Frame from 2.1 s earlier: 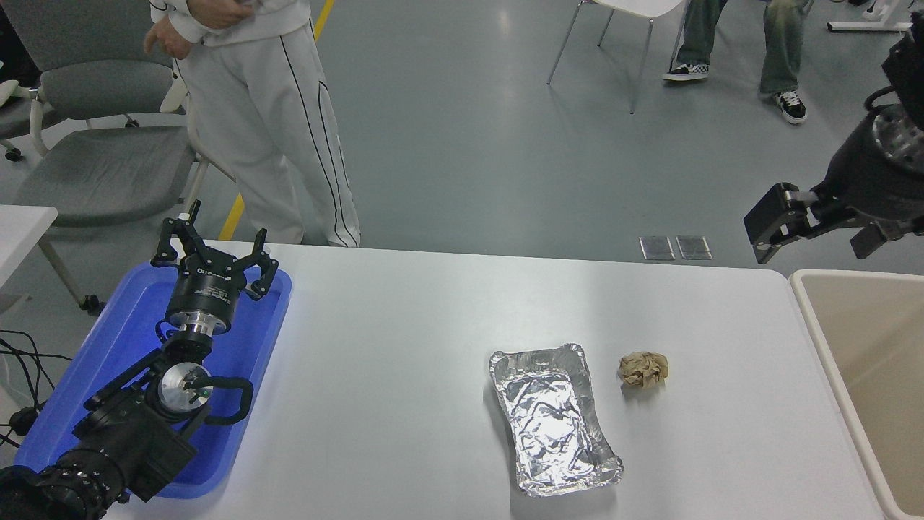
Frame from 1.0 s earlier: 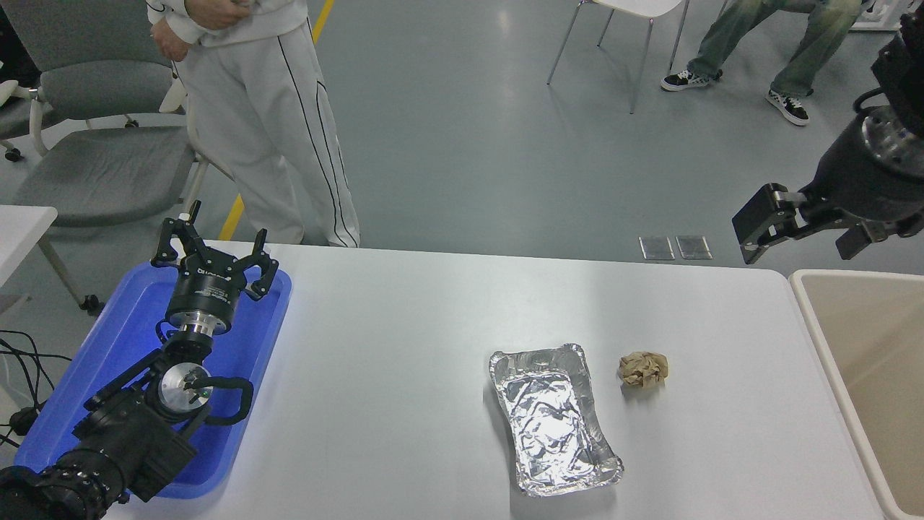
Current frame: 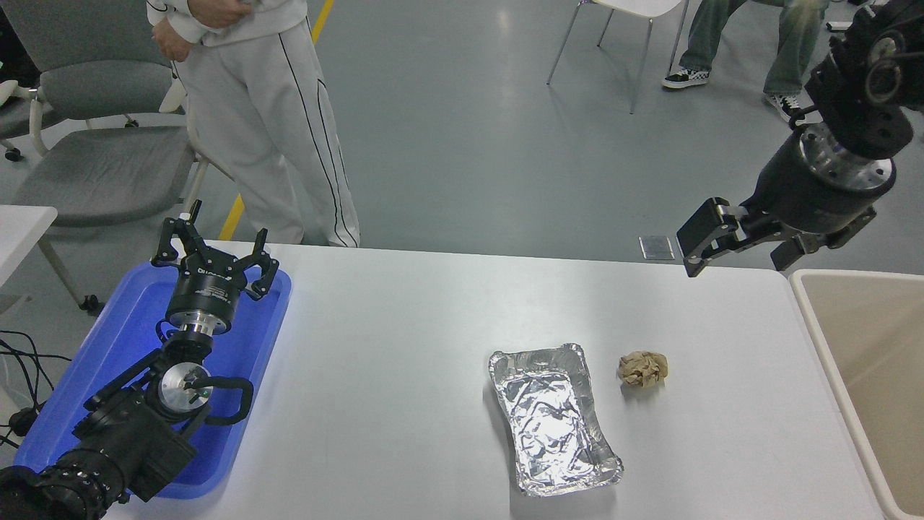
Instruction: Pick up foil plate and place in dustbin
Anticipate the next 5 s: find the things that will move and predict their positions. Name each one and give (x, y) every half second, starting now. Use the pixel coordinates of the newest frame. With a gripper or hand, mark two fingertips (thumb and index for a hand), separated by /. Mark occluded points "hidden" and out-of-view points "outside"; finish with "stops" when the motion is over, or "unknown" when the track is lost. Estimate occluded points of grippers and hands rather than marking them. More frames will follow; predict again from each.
silver foil tray: (553, 419) (553, 419) (553, 419) (553, 419) (553, 419) (553, 419) (553, 419) (553, 420) (564, 420) (587, 397) (613, 360)
human hand on the left: (160, 32)/(156, 48) (165, 32)/(162, 49) (162, 32)/(159, 49) (166, 33)/(163, 49) (169, 35)/(167, 52) (167, 35)/(166, 52) (153, 37)/(154, 54) (142, 39)/(146, 56) (152, 37)/(155, 56) (178, 34)/(182, 52) (213, 29)/(217, 48)
human hand on the right: (237, 1)/(254, 10) (238, 1)/(256, 9) (234, 1)/(250, 10) (237, 1)/(254, 9) (239, 1)/(256, 9) (236, 1)/(252, 9) (222, 1)/(237, 9) (210, 1)/(225, 8) (220, 1)/(236, 6) (249, 0)/(265, 4) (288, 0)/(304, 4)
robot's right gripper: (698, 266)/(779, 262) (624, 293)/(695, 283) (577, 316)/(639, 302) (553, 360)/(610, 347) (558, 391)/(611, 380) (564, 410)/(612, 403) (580, 413)/(601, 412) (592, 419)/(592, 419) (597, 425)/(597, 425) (630, 401)/(630, 401) (661, 356)/(661, 356)

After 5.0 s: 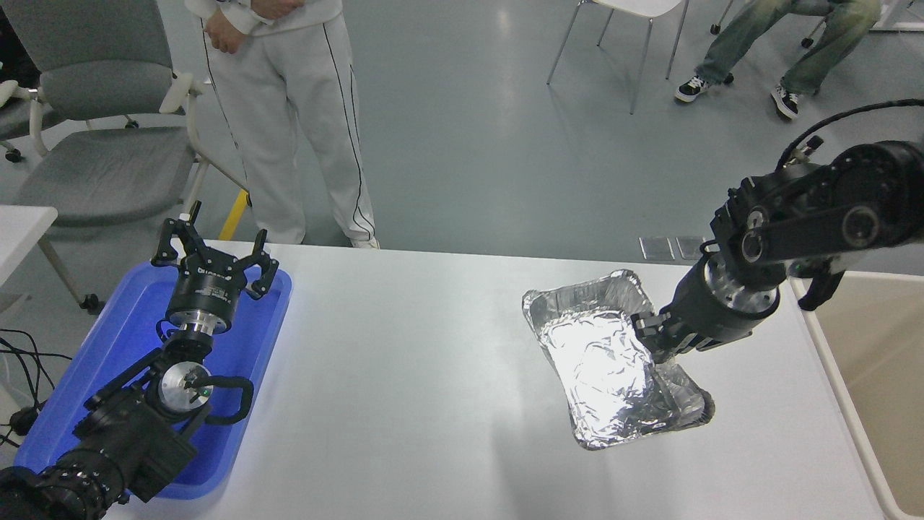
silver foil tray: (614, 360) (659, 301) (698, 274) (764, 265) (883, 270) (918, 299) (923, 334) (923, 357) (923, 367) (923, 402) hidden
human hand on the right: (289, 0)/(305, 4) (290, 0)/(306, 3) (155, 2)/(146, 12) (152, 6)/(146, 19) outside outside outside outside outside outside outside
robot's right gripper: (662, 355)/(662, 355) (714, 299)/(714, 299) (743, 268)/(743, 268) (815, 271)/(815, 271) outside outside outside outside outside outside outside

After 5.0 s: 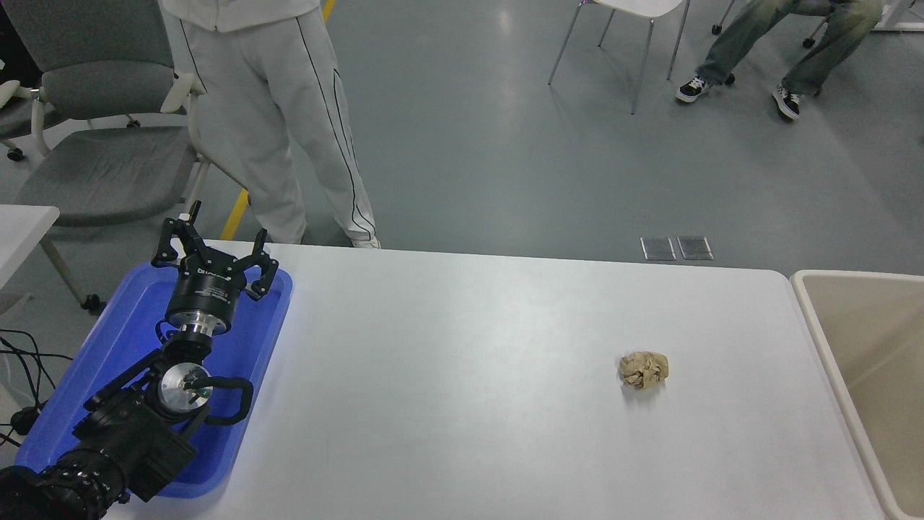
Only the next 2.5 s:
robot's right gripper: outside outside (887, 406)/outside (863, 397)/outside (840, 343)/outside (768, 272)/(857, 274)

